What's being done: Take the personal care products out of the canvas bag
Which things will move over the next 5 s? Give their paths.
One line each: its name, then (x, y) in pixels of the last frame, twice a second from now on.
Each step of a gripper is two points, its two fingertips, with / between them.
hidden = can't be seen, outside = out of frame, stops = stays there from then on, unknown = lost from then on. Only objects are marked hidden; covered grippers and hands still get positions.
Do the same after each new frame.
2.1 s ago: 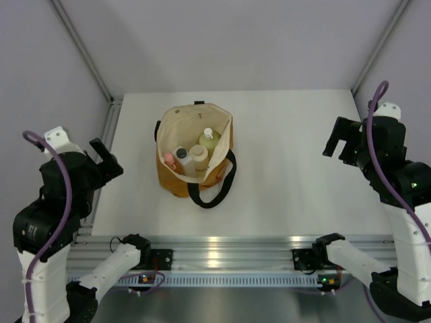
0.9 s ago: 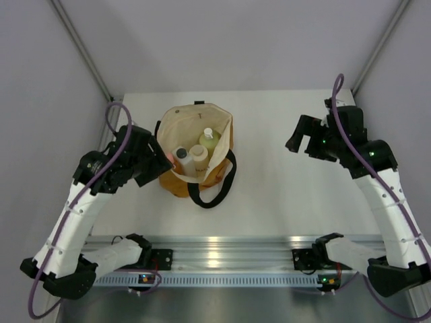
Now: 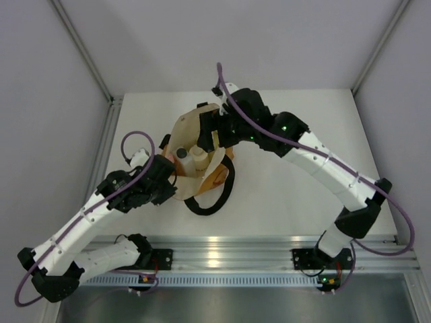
white bottle with dark cap: (185, 163) (185, 163) hidden hidden hidden hidden (194, 149) (218, 130) (256, 118) (271, 155) (276, 173)
right gripper: (203, 149)/(222, 147) (187, 158)/(201, 155) (179, 164)/(192, 161) (179, 162)/(192, 160) (179, 161)/(192, 159) (181, 153)/(194, 150) (185, 141)/(200, 138) (210, 120)/(225, 118) (252, 106)/(267, 107) (267, 145)/(280, 145) (275, 166)/(288, 165)

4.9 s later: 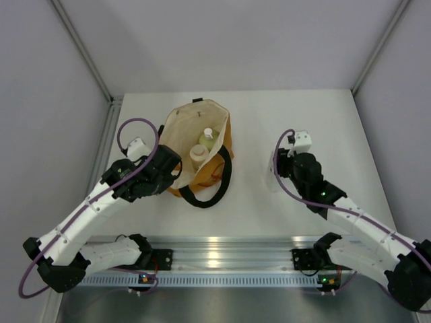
orange bottle with pink cap: hidden hidden hidden hidden (175, 166) hidden hidden (185, 153) (218, 132) (256, 118) (300, 143)
right gripper: (277, 166)/(289, 164) (272, 165)/(285, 164) (253, 152)/(270, 152) (184, 167)/(199, 162) (168, 160)/(182, 162) (169, 160)/(181, 162) (171, 161)/(181, 162) (177, 144)/(188, 146) (213, 117)/(225, 119) (253, 100)/(266, 103) (300, 128)/(311, 130)

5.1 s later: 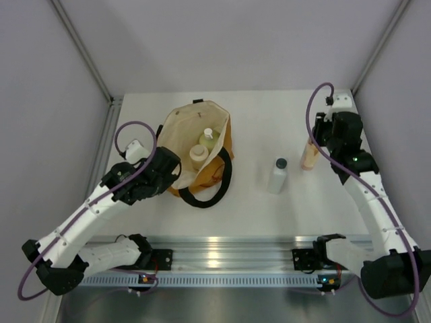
orange bottle with pink cap: (312, 149) (300, 162) stops
cream bottle with lettering: (199, 158) (199, 158) (199, 158) (199, 158) (200, 158) (200, 158) (201, 155) (205, 148) (219, 128) (268, 123) (281, 137)
left gripper: (170, 179)/(174, 182) (175, 176)/(178, 180) (176, 176)/(179, 179) (177, 176)/(180, 179) (178, 176)/(181, 179) (179, 175)/(182, 178) stops
right gripper: (314, 135)/(324, 137) (302, 151)/(313, 152) (271, 135)/(285, 136) (218, 144)/(233, 142) (191, 155)/(206, 150) (193, 155)/(206, 151) (194, 151)/(207, 147) (199, 141)/(213, 138) (217, 114)/(231, 118) (268, 108)/(281, 112) (279, 126)/(291, 128)

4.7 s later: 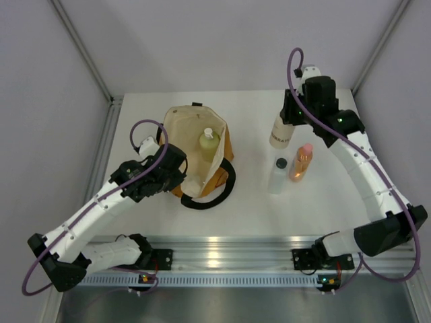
cream bottle with lettering: (284, 127) (279, 146) (270, 145) stops
right gripper: (283, 115)/(295, 118) (276, 135)/(288, 137) (268, 135)/(279, 137) (263, 128)/(278, 126) (232, 128)/(248, 126) (207, 135)/(223, 131) (200, 140)/(215, 136) (201, 139)/(216, 136) stops

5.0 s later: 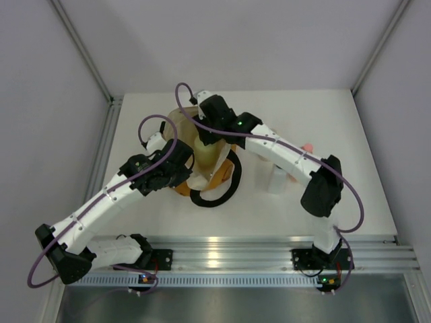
green pump bottle: (207, 148) (212, 134) (247, 111) (301, 112) (318, 140) (316, 152) (314, 155) stops
left gripper: (187, 170)/(190, 174) (187, 170)/(190, 174) (186, 172)/(189, 175) (186, 172)/(189, 176) (186, 172)/(189, 175) (185, 160)/(192, 169) (179, 132)/(196, 161) (156, 124)/(174, 154) (134, 117)/(151, 148) (122, 136)/(140, 167) (118, 153)/(137, 183)
right gripper: (203, 139)/(214, 137) (212, 125)/(223, 128) (253, 100)/(262, 108) (306, 100)/(316, 108) (319, 128)/(329, 133) (316, 140)/(326, 144) (315, 143)/(324, 147) (321, 148)/(334, 153) (328, 153)/(345, 158) (333, 174)/(351, 180) (336, 192)/(354, 199)

